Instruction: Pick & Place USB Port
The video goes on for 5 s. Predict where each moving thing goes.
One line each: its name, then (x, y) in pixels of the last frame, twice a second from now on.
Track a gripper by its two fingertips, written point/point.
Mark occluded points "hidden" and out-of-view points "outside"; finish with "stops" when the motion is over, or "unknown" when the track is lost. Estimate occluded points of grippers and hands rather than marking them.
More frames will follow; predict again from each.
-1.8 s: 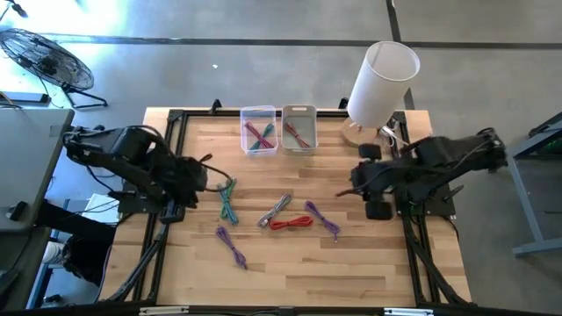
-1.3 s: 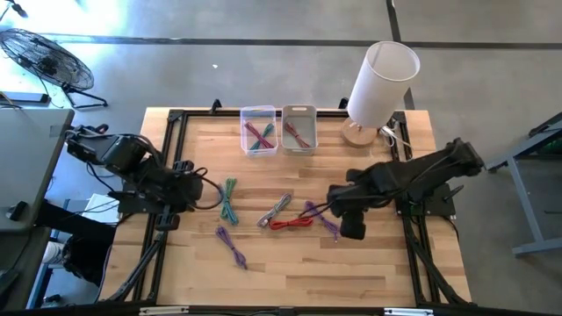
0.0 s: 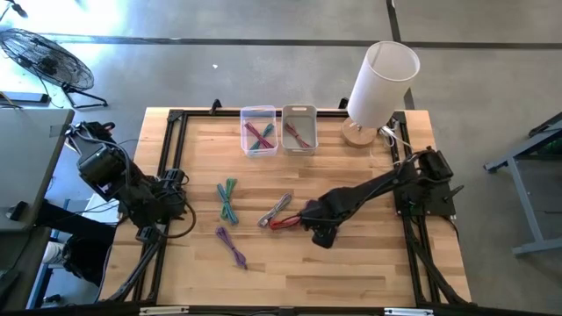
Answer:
purple bundled USB cable: hidden hidden hidden (323, 211) (307, 158) (295, 115) (298, 120) (299, 127) stops
robot's left gripper: (186, 214)/(184, 219) (189, 210)/(187, 216) (195, 204)/(194, 209) (204, 185)/(204, 190) (192, 170)/(192, 176) (185, 157)/(185, 163) (185, 157)/(185, 162) (185, 156)/(185, 162) (186, 160)/(186, 166) (184, 172)/(184, 177) (184, 171)/(184, 177)
robot's right gripper: (327, 229)/(332, 218) (328, 232)/(331, 222) (333, 221)/(333, 220) (336, 219)/(337, 218) (309, 150)/(310, 150) (292, 134)/(293, 134) (299, 130)/(300, 130) (301, 127)/(302, 127) (294, 124)/(301, 122) (279, 166)/(280, 160) (288, 212)/(285, 204)

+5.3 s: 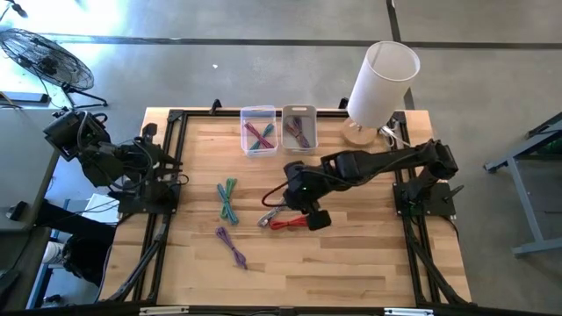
silver bundled USB cable: (275, 211) (275, 211) (275, 211) (275, 211) (275, 211) (276, 207) (277, 201) (278, 194) (285, 183) (279, 182) (272, 185)
robot's left gripper: (184, 166)/(183, 171) (184, 163)/(184, 168) (184, 163)/(184, 168) (184, 163)/(184, 168) (185, 161)/(185, 167) (185, 160)/(185, 166) (185, 160)/(185, 166) (189, 165)/(189, 171) (193, 160)/(193, 167) (196, 143)/(198, 161) (217, 160)/(219, 177)
robot's right gripper: (292, 209)/(289, 200) (295, 198)/(290, 192) (294, 205)/(288, 199) (290, 208)/(284, 202) (288, 202)/(283, 197) (288, 206)/(283, 200) (289, 206)/(287, 204) (295, 194)/(295, 193) (302, 180)/(302, 180) (289, 185)/(289, 185) (280, 178)/(280, 178)

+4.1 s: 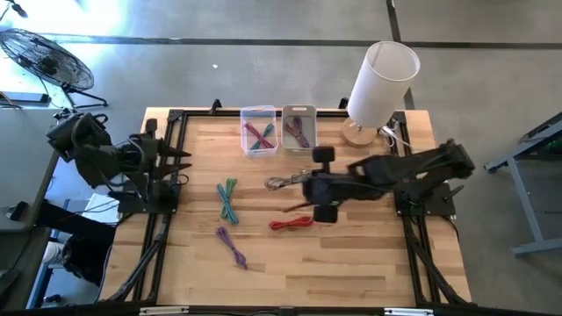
silver bundled USB cable: (286, 181) (277, 182) (272, 187) (276, 193) (279, 186) (281, 190) (280, 188) (280, 189) (280, 186) (279, 181) (283, 177)
robot's left gripper: (193, 157)/(193, 166) (198, 145)/(200, 163) (227, 162)/(227, 179) (264, 172)/(259, 188) (282, 175)/(275, 190) (284, 176)/(278, 190) (286, 183)/(279, 197) (285, 186)/(278, 200) (285, 187)/(278, 201) (269, 156)/(264, 171) (266, 160)/(259, 181)
robot's right gripper: (304, 180)/(304, 180) (285, 183)/(285, 183) (279, 182)/(279, 182) (286, 188)/(286, 188) (287, 181)/(287, 181) (288, 180)/(288, 180) (286, 175)/(286, 175) (286, 173)/(286, 173) (286, 172)/(286, 172) (287, 172)/(287, 172) (291, 168)/(291, 168)

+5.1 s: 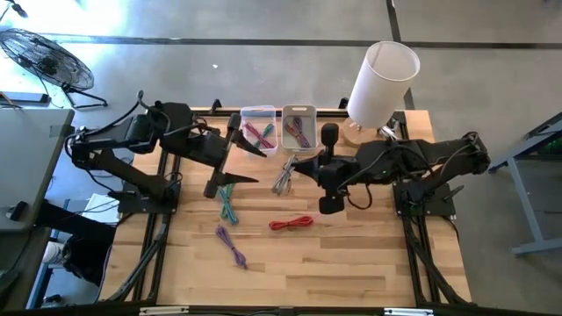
silver bundled USB cable: (284, 176) (283, 176) (282, 172) (281, 169) (281, 158) (232, 132) (223, 102) (240, 101) (251, 111) (253, 116) (254, 118)
robot's left gripper: (268, 158)/(260, 182) (287, 166)/(278, 191) (294, 165)/(284, 190) (293, 159)/(290, 175) (292, 157)/(292, 159) (243, 129)/(243, 130) (222, 102)/(222, 103) (245, 106)/(245, 107) (254, 113)/(254, 113) (255, 117)/(256, 118) (256, 118)/(257, 120)
robot's right gripper: (292, 167)/(292, 167) (290, 167)/(290, 167) (290, 162)/(290, 162) (290, 162)/(290, 162) (291, 160)/(291, 159) (297, 157)/(299, 145) (302, 152)/(304, 140) (305, 151)/(307, 139) (305, 158)/(307, 147) (307, 161)/(308, 150) (308, 163)/(309, 152)

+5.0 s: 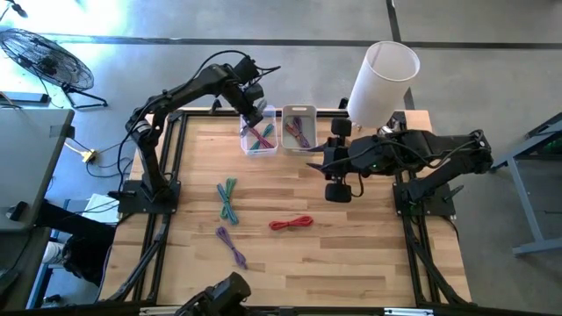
silver bundled USB cable: (254, 118) (259, 126) (261, 129) (263, 132) stops
robot's left gripper: (256, 118)/(257, 120) (260, 127)/(261, 129) (259, 127)/(262, 132) (259, 137)/(261, 143) (257, 146)/(246, 155) (198, 161)/(185, 179) (186, 182)/(173, 201) (178, 198)/(164, 217) (205, 180)/(200, 200) (208, 170)/(206, 190) (212, 173)/(210, 193)
robot's right gripper: (308, 163)/(309, 152) (309, 164)/(309, 153) (309, 167)/(310, 156) (310, 168)/(310, 157) (310, 174)/(309, 163) (321, 203)/(318, 193) (316, 223)/(312, 214) (303, 225)/(300, 217) (300, 227)/(298, 219) (295, 228)/(293, 220) (299, 231)/(298, 224)

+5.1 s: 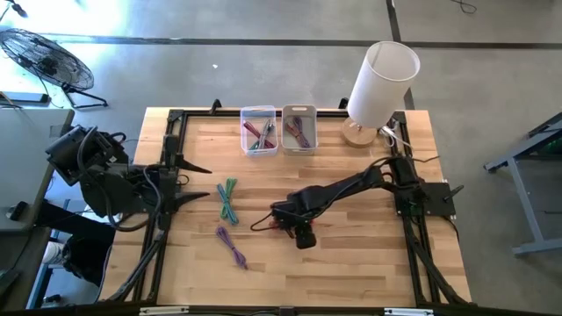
red bundled USB cable: (291, 223) (290, 204) (290, 185) (289, 166) (292, 151) (295, 136) (298, 125) hidden hidden (294, 133) (294, 133)
robot's left gripper: (213, 173)/(211, 193) (213, 167)/(212, 186) (211, 161)/(212, 180) (207, 143)/(211, 162) (197, 125)/(206, 143) (201, 132)/(208, 151) (203, 135)/(209, 154) (205, 141)/(210, 161) (206, 174)/(201, 193) (216, 185)/(209, 198) (229, 197)/(218, 206)
robot's right gripper: (299, 232)/(298, 224) (301, 223)/(301, 222) (304, 209)/(304, 208) (293, 170)/(293, 170) (300, 122)/(300, 122) (300, 129)/(300, 129) (299, 129)/(301, 129) (278, 132)/(284, 129) (260, 159)/(257, 153) (294, 205)/(285, 197) (305, 216)/(299, 204)

